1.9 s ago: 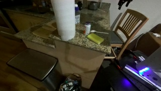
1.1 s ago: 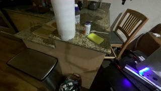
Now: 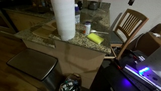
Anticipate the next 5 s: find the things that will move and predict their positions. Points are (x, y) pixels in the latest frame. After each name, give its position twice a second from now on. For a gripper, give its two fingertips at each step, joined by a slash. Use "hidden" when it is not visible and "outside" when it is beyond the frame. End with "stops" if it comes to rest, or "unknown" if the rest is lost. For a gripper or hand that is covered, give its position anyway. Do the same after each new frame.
white plastic spoon: (99, 32) (99, 32) (99, 32) (99, 32) (99, 32) (99, 32) (99, 32) (99, 32) (99, 32) (100, 32) (102, 27)
gripper: (129, 4)/(130, 5) (124, 2)/(128, 3) outside (120, 6)/(128, 8) (117, 18)/(123, 21) (108, 24)/(112, 28) (101, 31)/(103, 36) (101, 31)/(103, 36) (102, 32)/(102, 35) (103, 32)/(103, 33) (107, 26)/(107, 26)

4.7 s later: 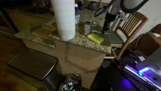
white plastic spoon: (100, 32) (103, 25) (107, 18) (106, 10) (104, 11) (98, 15) (99, 19) (100, 20) stops
gripper: (103, 32)/(103, 33) (112, 19)/(112, 19) (111, 19)/(111, 19) (109, 9)/(109, 9) (107, 12)/(107, 12) (100, 17)/(99, 17) (101, 19)/(100, 19) (101, 21)/(101, 21) (104, 19)/(101, 20) (109, 4)/(104, 4) (108, 7)/(103, 7)

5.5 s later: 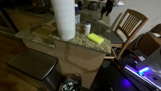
white plastic spoon: (100, 20) (100, 20) (100, 20) (100, 20) (100, 20) (98, 19) (96, 18) (105, 5) hidden hidden (113, 4)
gripper: (106, 16)/(101, 17) (105, 20)/(101, 21) (105, 22)/(100, 23) (104, 22)/(102, 22) (103, 22)/(103, 22) (101, 21)/(100, 21) (97, 20)/(97, 20) (109, 7)/(108, 7) outside outside (119, 4)/(119, 4)

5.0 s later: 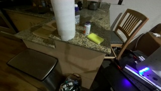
white plastic spoon: (113, 4) (117, 10) (114, 19) (109, 21) (108, 22) hidden hidden hidden (104, 15) (105, 13) (103, 25)
gripper: (119, 4)/(119, 4) (125, 10)/(125, 9) (121, 19)/(121, 19) (115, 21)/(115, 22) (115, 21)/(115, 22) (120, 22)/(120, 23) (118, 18)/(118, 18) outside (112, 13)/(112, 13) (111, 13)/(111, 13) (110, 26)/(110, 26)

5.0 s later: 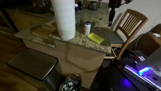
white plastic spoon: (103, 25) (103, 26) (103, 26) (104, 20) (106, 10) (104, 18) (101, 27) (99, 33) stops
gripper: (110, 26)/(110, 26) (110, 26)/(109, 27) (110, 26)/(109, 26) (110, 18)/(110, 19) (112, 13)/(112, 14) (107, 26)/(107, 26) (107, 27)/(107, 28) (105, 35)/(105, 35) (104, 34)/(104, 35) (102, 31)/(101, 33) (109, 15)/(107, 20)

